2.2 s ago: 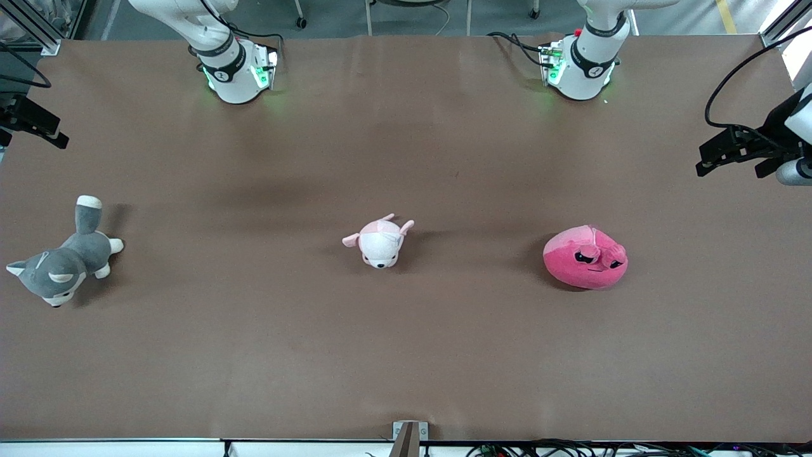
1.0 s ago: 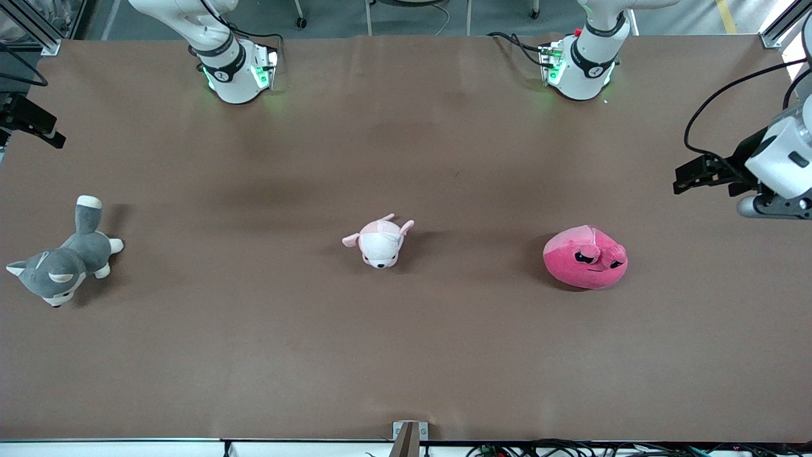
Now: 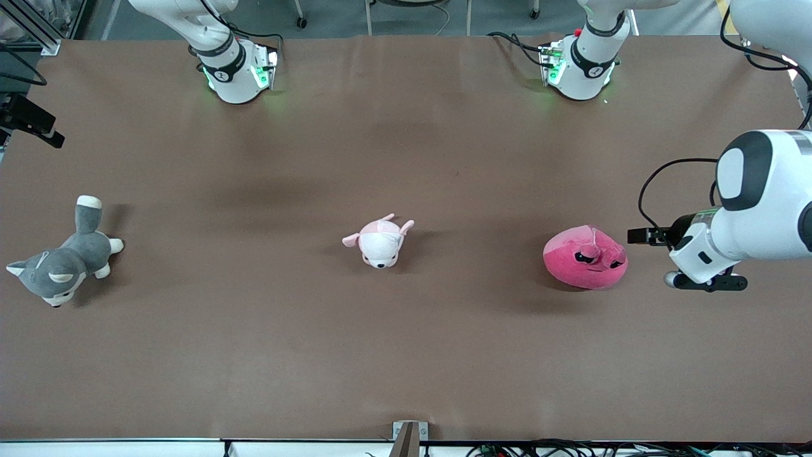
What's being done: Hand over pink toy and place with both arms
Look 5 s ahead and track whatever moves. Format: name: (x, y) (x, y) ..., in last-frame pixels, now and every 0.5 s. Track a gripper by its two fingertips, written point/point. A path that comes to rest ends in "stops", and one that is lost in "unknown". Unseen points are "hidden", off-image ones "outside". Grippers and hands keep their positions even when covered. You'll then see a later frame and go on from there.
bright pink round plush toy: (585, 258) (585, 258) (585, 258) (586, 258) (577, 255) (522, 232) (427, 183) (351, 153) (327, 158) (324, 164) (324, 165)
robot's left gripper: (629, 242)/(669, 243) (606, 253)/(644, 252) (600, 259)/(637, 258) (607, 259)/(623, 259) (603, 258)/(608, 258) (542, 219)/(546, 218) (430, 149)/(435, 148) (354, 124)/(358, 122) (323, 130)/(327, 129) (318, 138)/(322, 137) (317, 138)/(321, 137)
robot's right gripper: (6, 140)/(60, 143) (6, 140)/(60, 143) (6, 140)/(60, 143) (6, 140)/(60, 143) (6, 140)/(60, 143) (10, 139)/(63, 142) (13, 142)/(66, 144) (36, 183)/(85, 186) (61, 206)/(105, 214) (123, 219)/(156, 238) (180, 227)/(207, 253)

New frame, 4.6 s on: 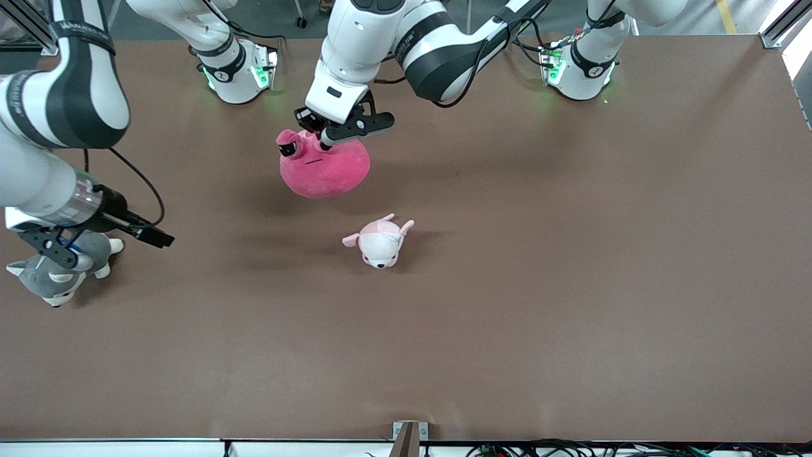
bright pink round plush toy: (324, 165) (324, 165) (324, 165) (324, 165) (325, 165) (323, 164) (326, 167) (316, 170) (302, 174) (281, 201) (246, 224)
robot's left gripper: (317, 138)/(321, 137) (317, 138)/(321, 137) (317, 138)/(321, 137) (317, 138)/(321, 137) (317, 139)/(321, 138) (317, 138)/(321, 138) (317, 139)/(321, 138) (318, 140)/(321, 139) (308, 134)/(330, 130) (334, 101)/(380, 93) (457, 82)/(510, 78)
robot's right gripper: (136, 221)/(168, 241) (201, 227)/(228, 254) (232, 199)/(255, 229) (260, 153)/(280, 186) (281, 147)/(301, 178) (284, 137)/(302, 165) (292, 137)/(305, 156) (297, 145)/(300, 149) (297, 144)/(300, 149) (267, 174)/(270, 178) (217, 201)/(219, 205)

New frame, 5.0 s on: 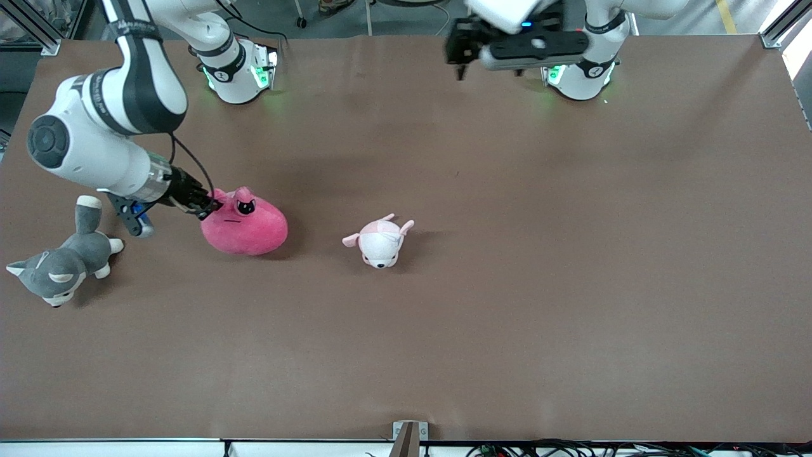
bright pink round plush toy: (244, 225) (232, 233) (221, 240) stops
robot's left gripper: (464, 82)/(517, 78) (572, 95)/(625, 96) (626, 131)/(678, 131) (628, 155)/(679, 158) (669, 162)/(721, 166) (713, 161)/(768, 161) (711, 172)/(765, 173) (709, 174)/(762, 175) stops
robot's right gripper: (215, 202)/(217, 206) (200, 219)/(202, 222) (164, 231)/(182, 248) (80, 237)/(120, 246) (43, 227)/(91, 229) (29, 225)/(79, 226) (35, 202)/(85, 204) (26, 176)/(77, 178) (26, 158)/(78, 159) (23, 137)/(78, 137) (26, 137)/(80, 137)

